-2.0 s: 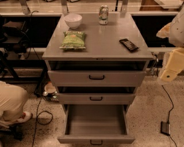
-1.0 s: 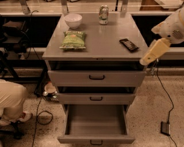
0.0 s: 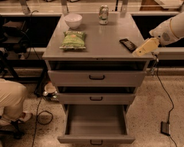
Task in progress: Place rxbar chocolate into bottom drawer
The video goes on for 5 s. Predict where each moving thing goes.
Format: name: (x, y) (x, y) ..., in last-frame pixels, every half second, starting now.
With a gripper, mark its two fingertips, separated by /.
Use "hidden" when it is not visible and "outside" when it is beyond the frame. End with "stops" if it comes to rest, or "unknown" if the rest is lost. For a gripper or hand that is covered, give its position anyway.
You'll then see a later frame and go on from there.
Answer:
robot gripper with yellow fingers: (134, 55)/(150, 32) (131, 49)/(148, 31) (127, 47)/(145, 31) (125, 46)/(141, 34) (124, 46)/(135, 37) (123, 46)/(128, 41) (123, 45)/(126, 42) stops

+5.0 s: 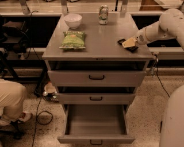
robot gripper with yellow fingers: (123, 45)/(126, 42) (123, 45)/(126, 42) (123, 45)/(126, 42) (123, 45)/(126, 42) (123, 45)/(126, 42) (123, 46)/(126, 42) (122, 46)/(127, 41) (122, 44)/(125, 41) (123, 42)/(124, 41) (126, 40)/(126, 39) (126, 40)/(126, 39)

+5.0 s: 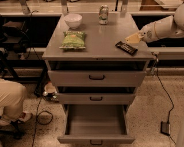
black rxbar chocolate bar: (126, 48) (126, 48) (126, 48) (127, 48) (127, 48) (131, 45) (133, 42) (143, 32) (144, 33) (155, 43) (159, 70)
robot gripper with yellow fingers: (126, 40)/(126, 39) (122, 46)/(134, 36) (119, 49)/(136, 36) (119, 50)/(133, 39) (122, 48)/(127, 43) (125, 45)/(127, 43) (128, 40)/(129, 38) (137, 31)/(139, 28) (137, 32)/(139, 29) (147, 41)/(148, 39) (150, 68)/(152, 66)

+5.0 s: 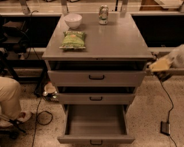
black rxbar chocolate bar: (159, 70) (149, 90) (147, 94) (133, 110) (114, 128) (112, 127) (110, 127) (106, 125) (103, 124) (101, 124) (98, 126)
robot gripper with yellow fingers: (150, 68)/(152, 66) (142, 87)/(143, 85) (140, 91)/(141, 89) (127, 107)/(128, 105) (109, 125)/(111, 123) (108, 125)/(109, 123) (106, 124)/(107, 122) (103, 122)/(104, 121) (100, 121)/(101, 120) (97, 121)/(99, 120) (96, 121)/(100, 119)

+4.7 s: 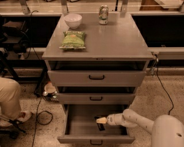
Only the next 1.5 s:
black rxbar chocolate bar: (100, 123) (98, 127) stops
robot gripper with yellow fingers: (96, 121)/(98, 120) (96, 122)/(101, 119) (100, 122)/(106, 119) (105, 122)/(111, 120)

